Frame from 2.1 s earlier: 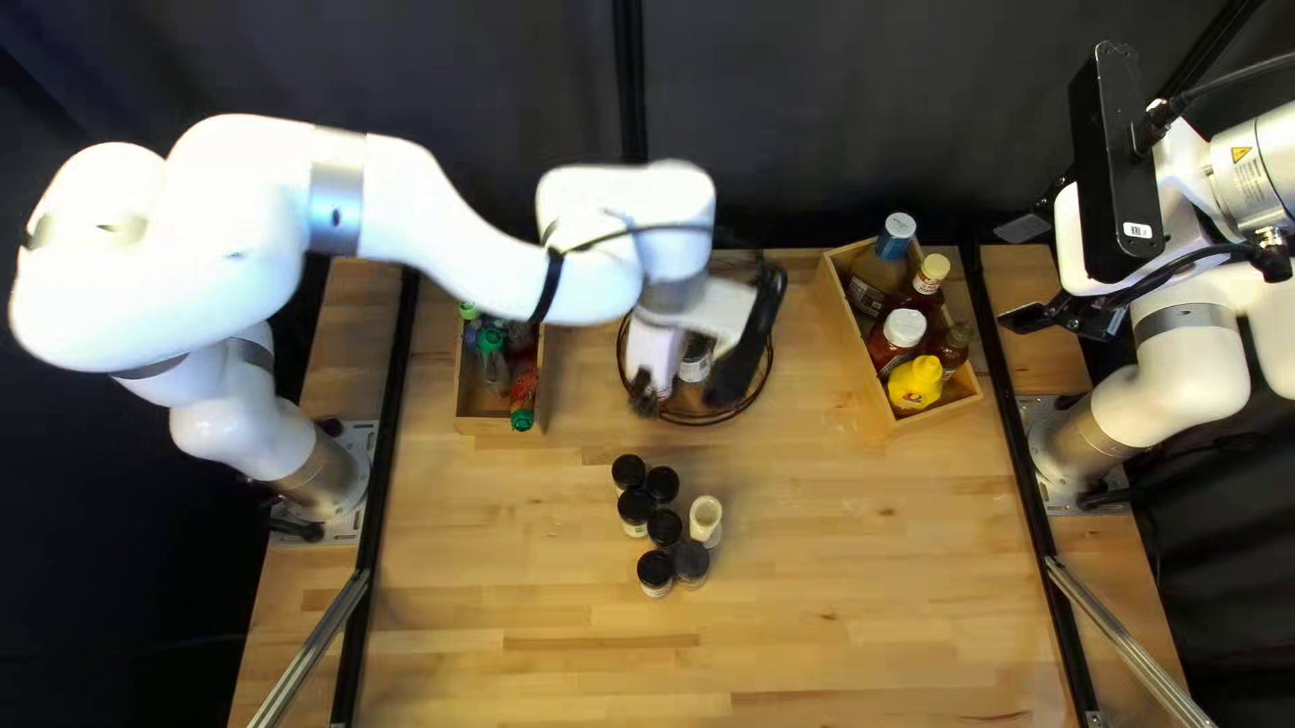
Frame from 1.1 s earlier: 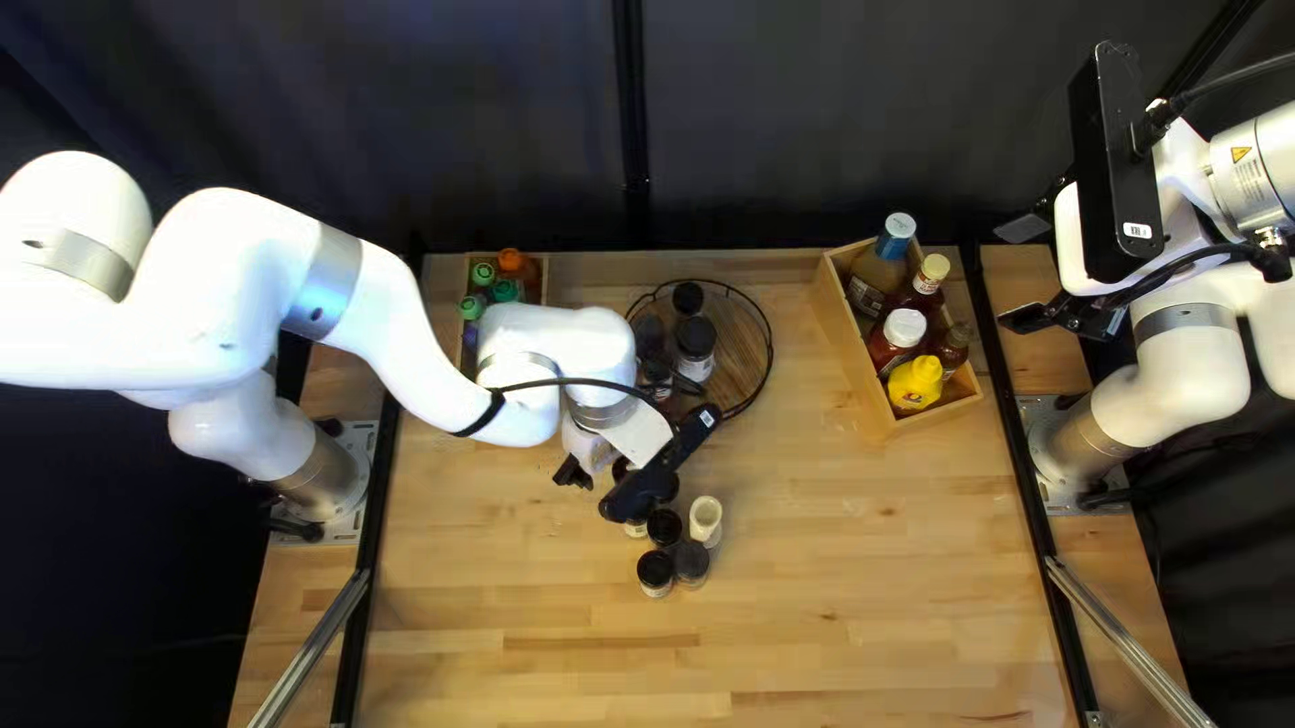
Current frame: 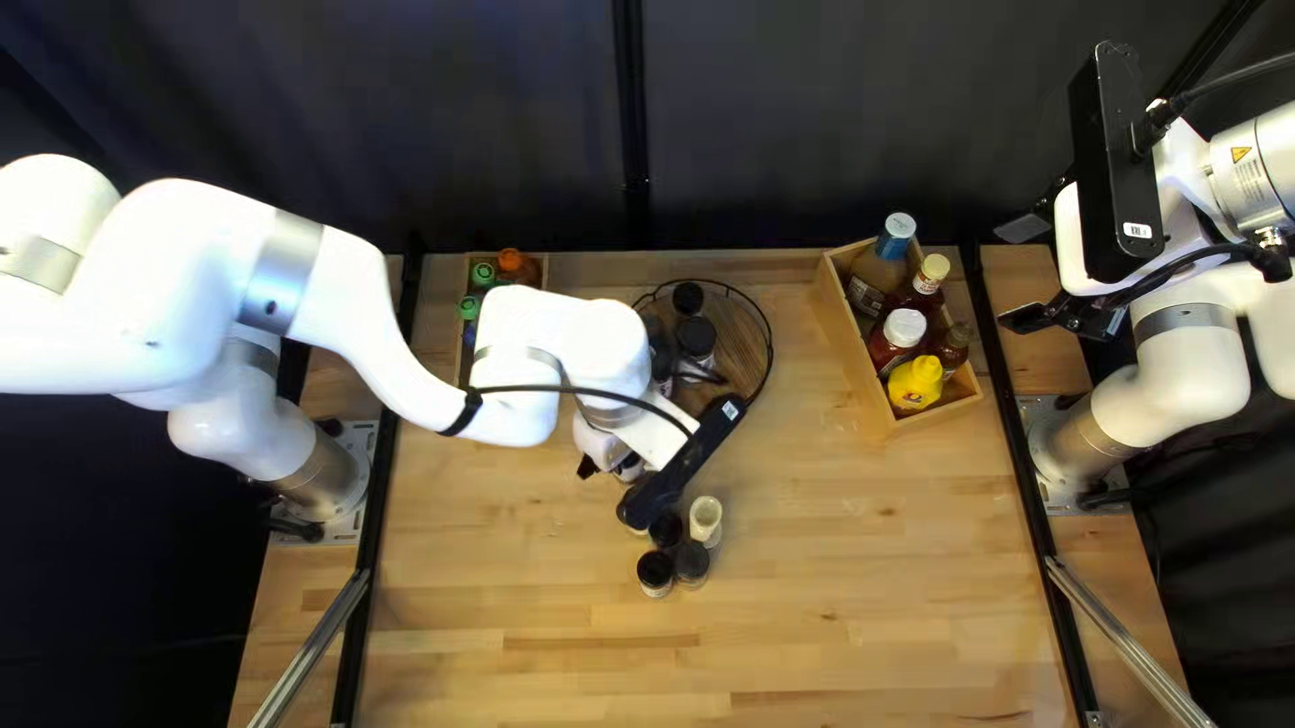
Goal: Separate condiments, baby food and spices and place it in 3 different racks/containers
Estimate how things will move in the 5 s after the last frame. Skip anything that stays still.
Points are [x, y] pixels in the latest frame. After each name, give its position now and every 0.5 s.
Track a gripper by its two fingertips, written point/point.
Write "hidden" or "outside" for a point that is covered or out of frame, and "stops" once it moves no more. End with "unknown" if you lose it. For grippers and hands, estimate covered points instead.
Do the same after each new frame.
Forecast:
black-lidded spice jar: [617, 465] [672, 415] [726, 364] [737, 349] [738, 346] [737, 349] [735, 358] hidden hidden [735, 362] [735, 362]
left gripper: [583, 477]/[615, 457] [651, 419]/[670, 399] [720, 361]/[726, 341] [735, 346]/[739, 326] [736, 348]/[740, 327] [735, 352]/[741, 331] [731, 364]/[743, 328] [702, 400]/[731, 356] [659, 451]/[707, 409] [601, 492]/[660, 454] [573, 536]/[617, 488]

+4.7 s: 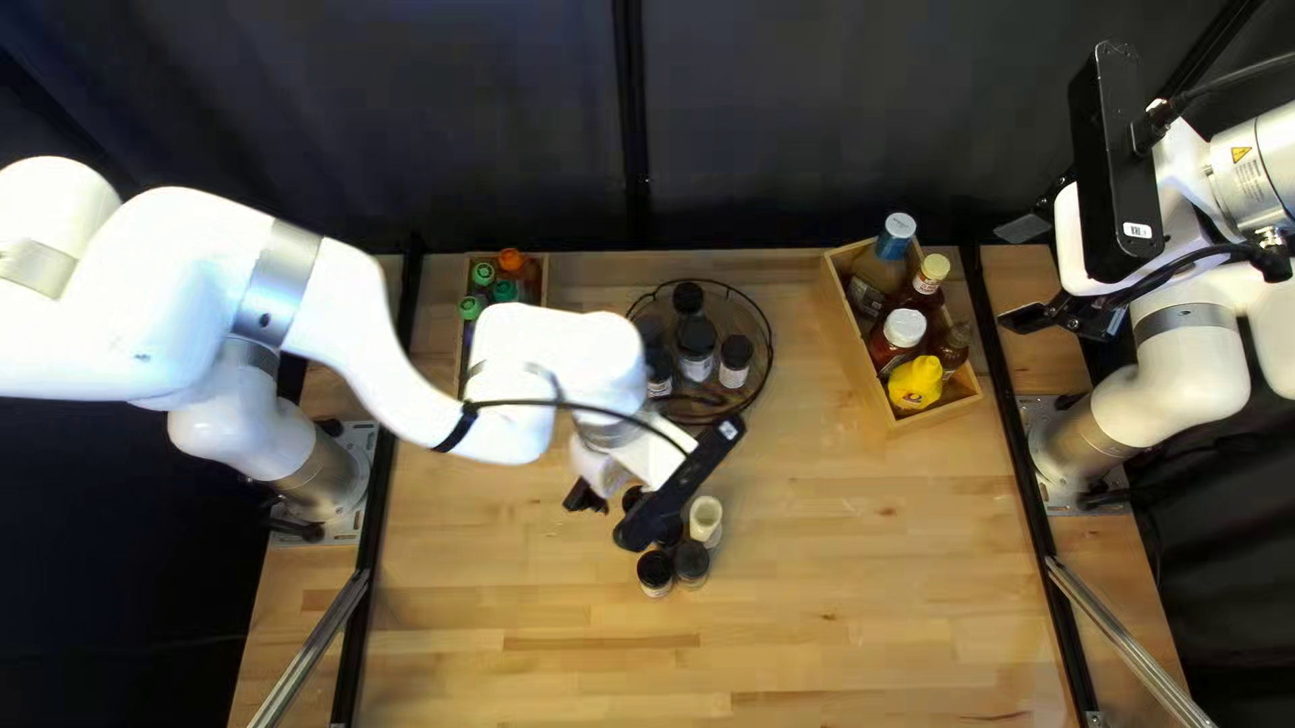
black-lidded spice jar: [735, 362] [735, 362] [735, 362] [735, 362] [735, 362] [735, 362] [735, 362] hidden [678, 289] [663, 294] hidden
black-lidded spice jar: [639, 512] [639, 512] hidden hidden [648, 453] [680, 331] [697, 288] [700, 297] [700, 301] [687, 319] [667, 349]
black-lidded spice jar: [656, 372] [656, 372] [656, 372] [656, 372] hidden [656, 372] [656, 372] [710, 372] [754, 327] [749, 301] [747, 297]
large black-lidded spice jar: [694, 350] [694, 350] [694, 350] [694, 350] [694, 350] [694, 350] [694, 350] [719, 336] [713, 307] [697, 298] [694, 297]
black-lidded spice jar: [688, 307] [688, 307] [688, 307] [688, 307] [688, 307] [688, 307] [688, 307] [654, 335] [674, 383] [705, 387] [710, 386]
gray-lidded spice jar: [650, 338] [650, 338] [650, 338] [650, 338] hidden [650, 338] [650, 338] [686, 363] [741, 352] [749, 334] [749, 332]
left gripper: [571, 508]/[631, 471] [576, 556]/[608, 499] [606, 557]/[631, 498] [629, 540]/[646, 488] [637, 470]/[644, 444] [677, 334]/[676, 312] [699, 288]/[695, 267] [712, 299]/[705, 279] [723, 305]/[711, 285] [702, 325]/[691, 305] [664, 353]/[671, 331]

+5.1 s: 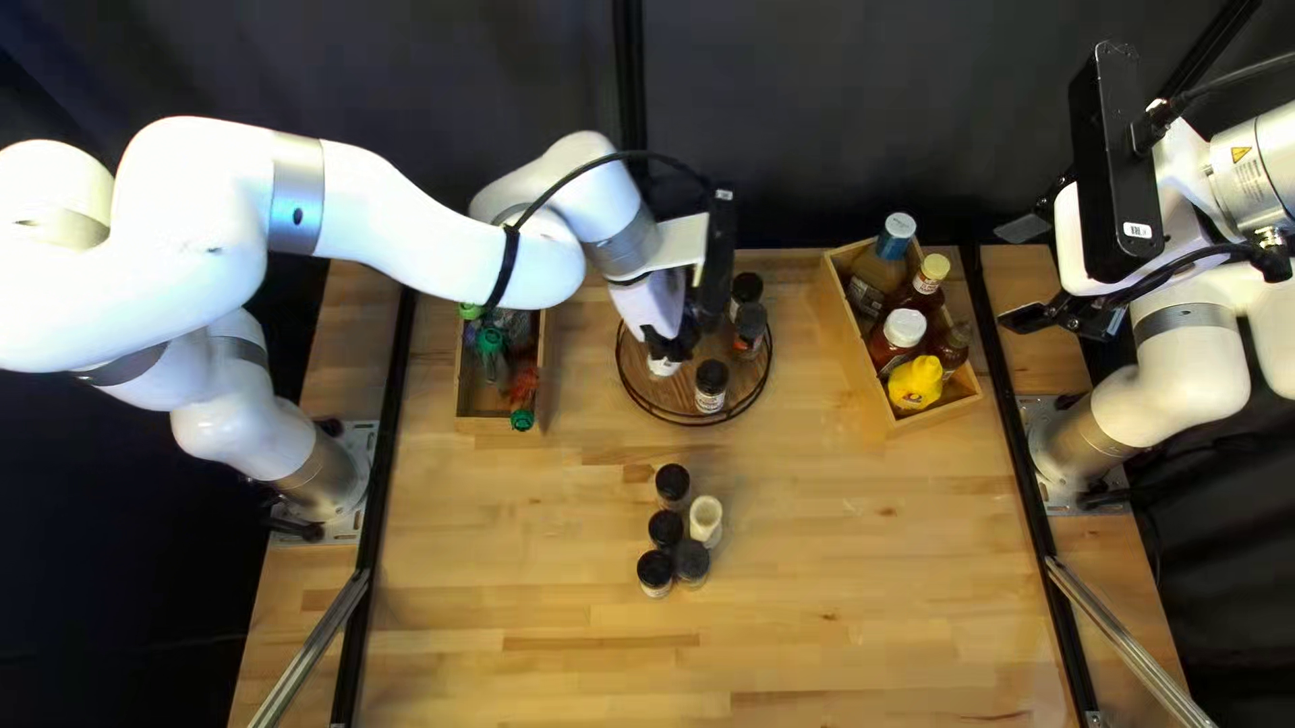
left gripper: [658, 358]/[668, 336] [653, 363]/[667, 342] [649, 368]/[666, 348] [647, 376]/[668, 346] [647, 385]/[673, 341] [607, 432]/[638, 382] [541, 502]/[602, 466] [554, 456]/[627, 442] [601, 476]/[672, 460] [617, 499]/[686, 479] [604, 441]/[651, 425]

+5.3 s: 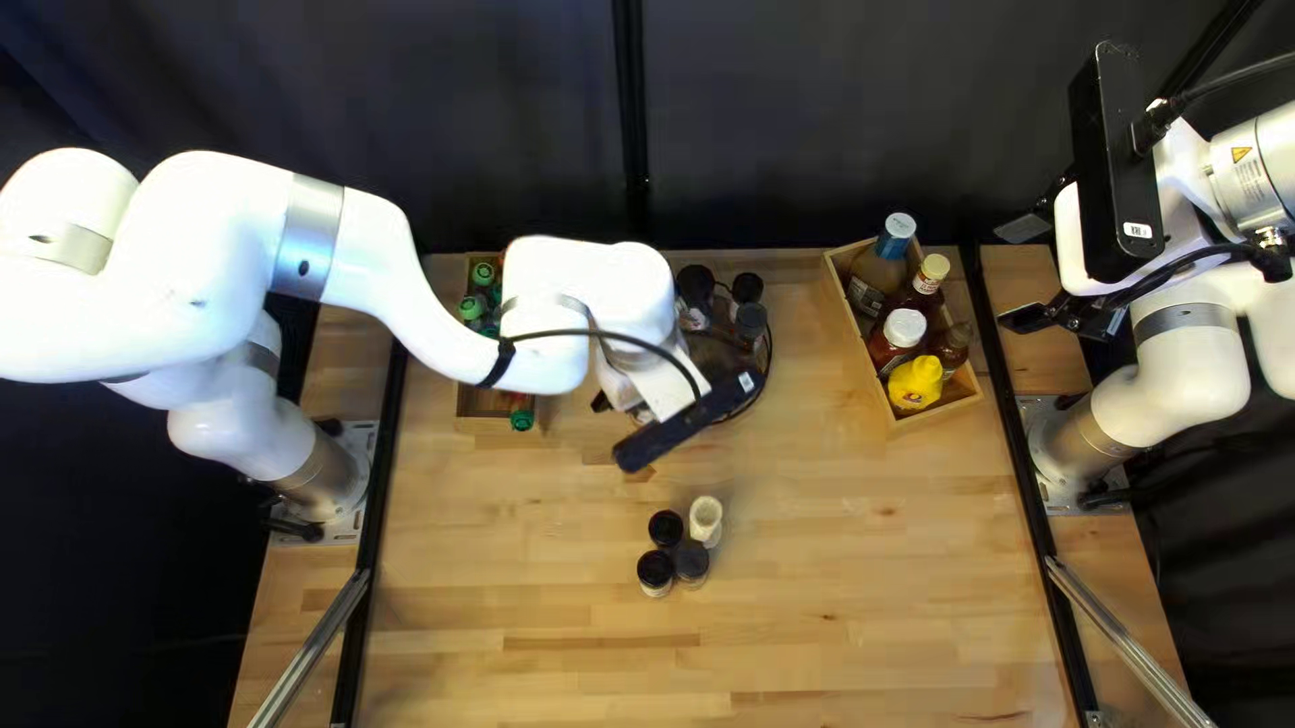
black-lidded spice jar: [631, 406] [638, 387] [644, 385] [652, 384] [661, 378] hidden hidden [664, 376] stops
black-lidded spice jar: [666, 534] [666, 534] [666, 534] [666, 534] [666, 534] [666, 534] [666, 534] [666, 534] [658, 528] [638, 512] [618, 496]
left gripper: [597, 408]/[631, 394] [602, 393]/[636, 376] [610, 393]/[642, 374] [619, 393]/[651, 373] [620, 399]/[669, 367] [601, 450]/[661, 413] [596, 512]/[656, 474] [603, 562]/[662, 520] [607, 556]/[658, 515] [598, 535]/[637, 503] [588, 515]/[616, 491]

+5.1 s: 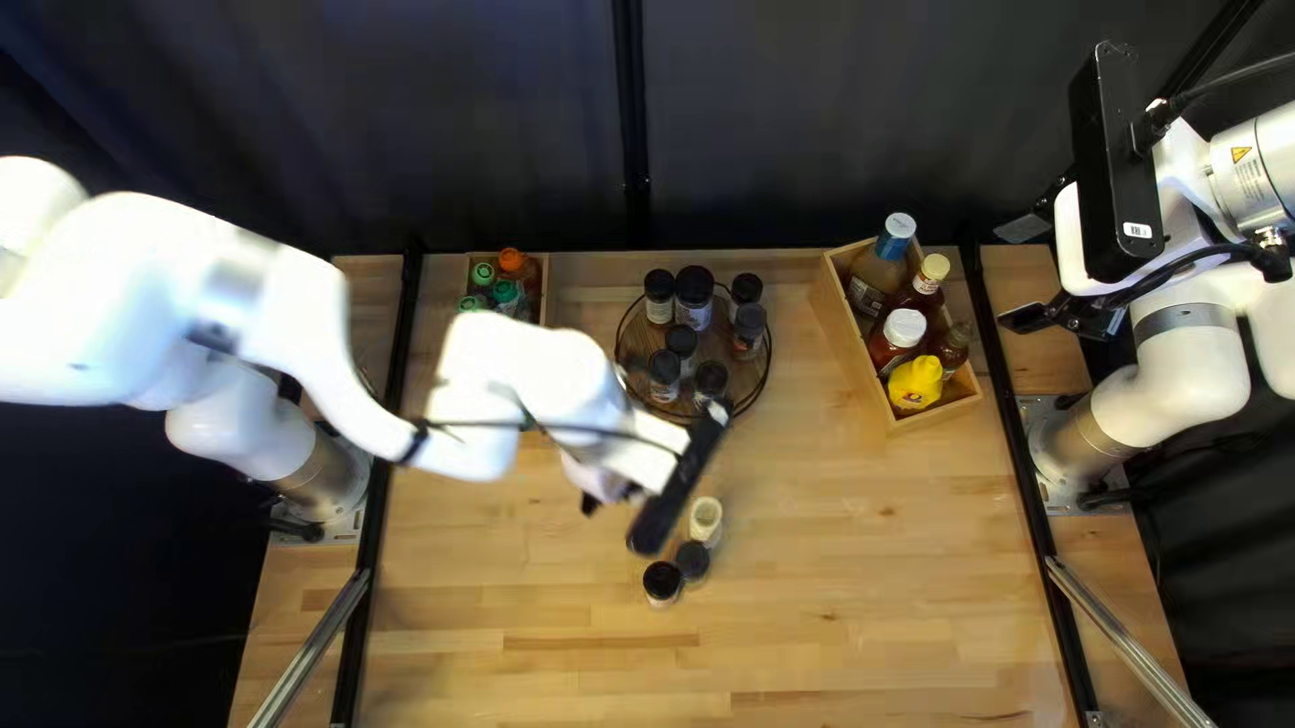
black-lidded spice jar: [615, 493] [600, 357] [627, 335] [641, 345] hidden hidden hidden hidden [641, 342] stops
left gripper: [587, 512]/[613, 489] [581, 381]/[592, 359] [622, 350]/[619, 330] [643, 358]/[637, 333] [637, 378]/[635, 338] [630, 400]/[633, 344] [648, 495]/[639, 434] [667, 593]/[645, 528] [685, 667]/[650, 600] [686, 644]/[660, 598] [676, 610]/[661, 581]

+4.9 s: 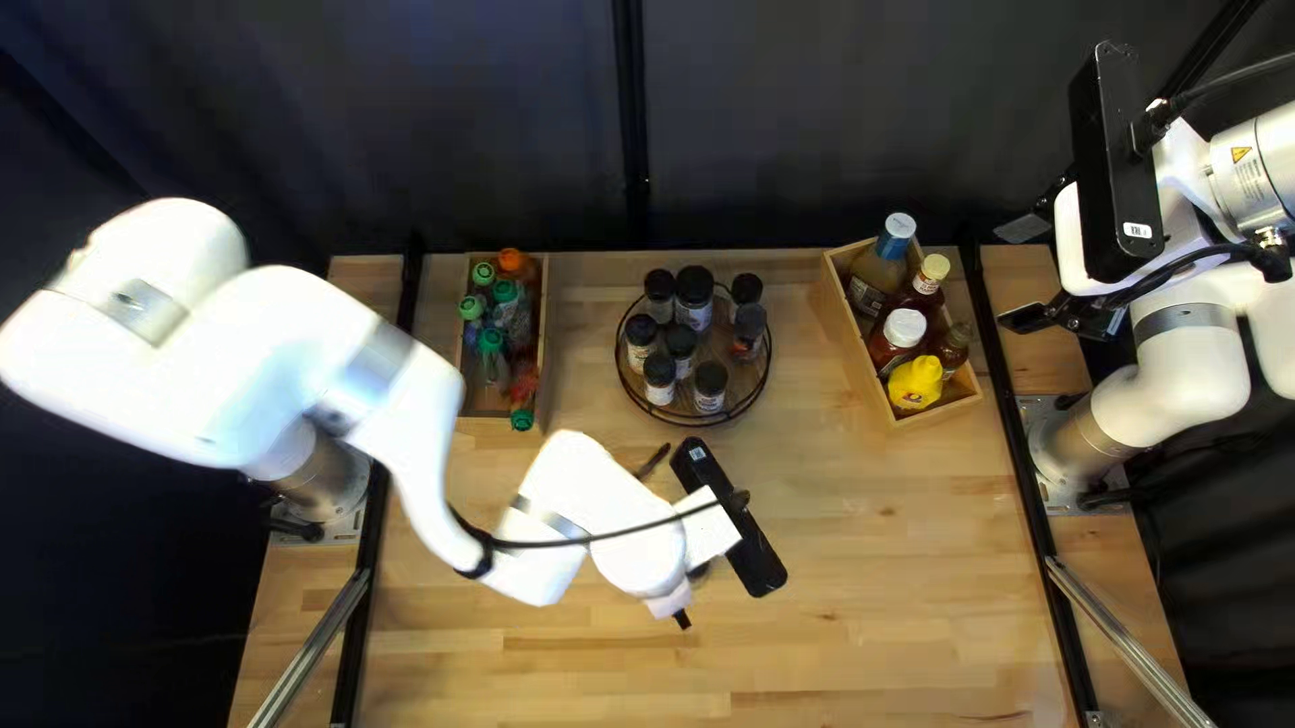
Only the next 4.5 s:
left gripper: [686, 627]/[670, 599] [626, 521]/[617, 493] [685, 446]/[673, 421] [744, 371]/[729, 349] [762, 352]/[747, 331] [757, 364]/[744, 343] [755, 377]/[742, 349] [755, 388]/[739, 346] [757, 396]/[736, 340] [704, 475]/[706, 415]

